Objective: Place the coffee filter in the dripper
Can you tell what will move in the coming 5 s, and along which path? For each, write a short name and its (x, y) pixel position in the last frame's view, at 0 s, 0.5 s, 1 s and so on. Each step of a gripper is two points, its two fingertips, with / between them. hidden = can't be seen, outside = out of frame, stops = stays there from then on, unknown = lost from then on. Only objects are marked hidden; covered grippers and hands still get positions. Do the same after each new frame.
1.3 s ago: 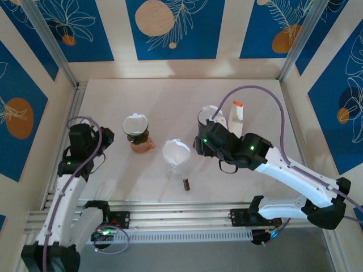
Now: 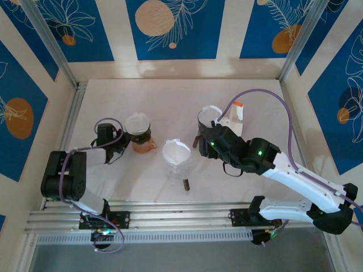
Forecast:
orange mug: (143, 144) (154, 147) (158, 147) stops
dark green dripper with paper filter: (138, 128) (151, 131) (155, 131) stops
robot's left gripper: (131, 137)/(131, 137) (145, 139)/(145, 139) (137, 139)/(137, 139) (119, 138)/(126, 131) (113, 144)/(126, 133) (114, 146)/(127, 134) (114, 146)/(128, 135) (108, 147)/(123, 135) (92, 137)/(112, 130) (101, 134)/(121, 132) (103, 131)/(123, 130)
robot's right gripper: (203, 143)/(217, 141) (204, 143)/(217, 141) (207, 141)/(222, 140) (239, 128)/(251, 133) (253, 134)/(255, 137) (246, 135)/(248, 137) (239, 131)/(241, 133) (244, 128)/(253, 136) (238, 123)/(255, 134) (242, 123)/(261, 133) (241, 130)/(261, 137)

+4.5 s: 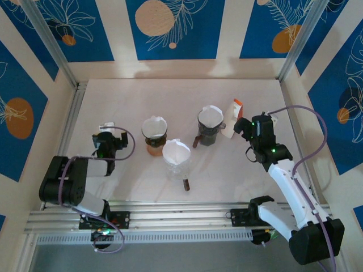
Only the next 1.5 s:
robot's right gripper: (242, 123)/(261, 133) (241, 130)/(260, 137) (233, 129)/(253, 130) (232, 127)/(251, 128)

